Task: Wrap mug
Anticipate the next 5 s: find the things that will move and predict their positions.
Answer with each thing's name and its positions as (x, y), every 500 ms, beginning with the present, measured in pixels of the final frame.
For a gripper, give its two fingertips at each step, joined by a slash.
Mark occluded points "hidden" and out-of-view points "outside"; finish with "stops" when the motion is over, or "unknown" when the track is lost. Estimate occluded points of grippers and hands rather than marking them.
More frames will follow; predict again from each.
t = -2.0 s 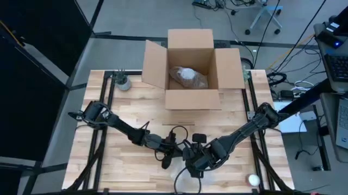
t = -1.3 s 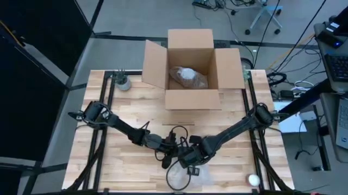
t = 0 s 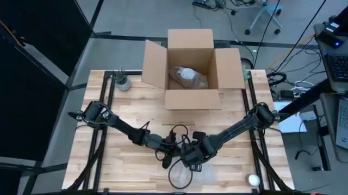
clear bubble wrap sheet: (191, 164) (190, 163) (188, 163) (186, 163) (184, 163) (183, 163) (183, 163) (183, 163) (183, 163) (180, 163) (173, 163)
left gripper: (185, 155)/(186, 154) (183, 155)/(184, 153) (182, 154)/(183, 153) (184, 155)/(185, 154) (189, 158)/(189, 156) (192, 161)/(192, 160) (192, 161)/(193, 157) (192, 160)/(194, 155) (192, 159)/(194, 152) (192, 154)/(195, 143) (155, 142)/(156, 133)
right gripper: (184, 154)/(183, 151) (183, 152)/(182, 149) (185, 154)/(184, 150) (190, 159)/(190, 154) (193, 161)/(192, 157) stops

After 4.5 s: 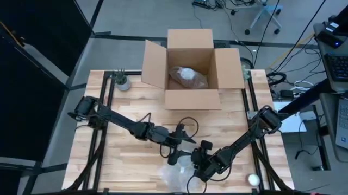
clear bubble wrap sheet: (180, 163) (173, 162) (170, 163) (169, 163) (170, 163) (172, 163) (177, 163) stops
left gripper: (192, 154)/(196, 143) (155, 142)/(156, 133) (149, 153)/(147, 145) (141, 161)/(140, 155) (143, 162)/(142, 159) (150, 162)/(150, 160) (163, 160)/(163, 158) (176, 157)/(176, 156) (180, 157)/(180, 156) stops
right gripper: (192, 159)/(192, 156) (192, 159)/(192, 156) (192, 159)/(192, 156) (192, 159)/(192, 156) (192, 159)/(192, 156) (192, 159)/(192, 156) (192, 159)/(192, 156) (192, 159)/(192, 156) (190, 160)/(190, 156) (190, 160)/(190, 152) (188, 152)/(187, 142)

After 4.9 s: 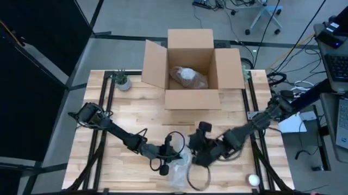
left gripper: (183, 158)/(183, 157) (182, 158)/(182, 157) (180, 159)/(180, 157) (178, 161)/(178, 157) (172, 162)/(173, 157) (162, 165)/(164, 157) (157, 167)/(159, 158) (158, 169)/(159, 159) (161, 170)/(162, 159) (165, 171)/(167, 157) (173, 164)/(175, 152)
right gripper: (190, 151)/(189, 140) (181, 157)/(179, 147) (179, 156)/(178, 149) (178, 156)/(177, 150) stops

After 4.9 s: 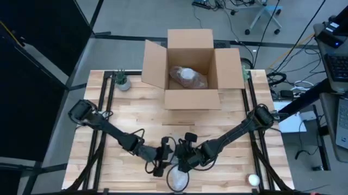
left gripper: (173, 164)/(175, 152) (174, 163)/(176, 151) (177, 162)/(178, 151) (179, 163)/(180, 153) (179, 165)/(180, 156) (181, 166)/(182, 158) (182, 166)/(182, 158) (182, 166)/(182, 159) (181, 165)/(181, 157) (179, 164)/(180, 155) (178, 163)/(179, 154)

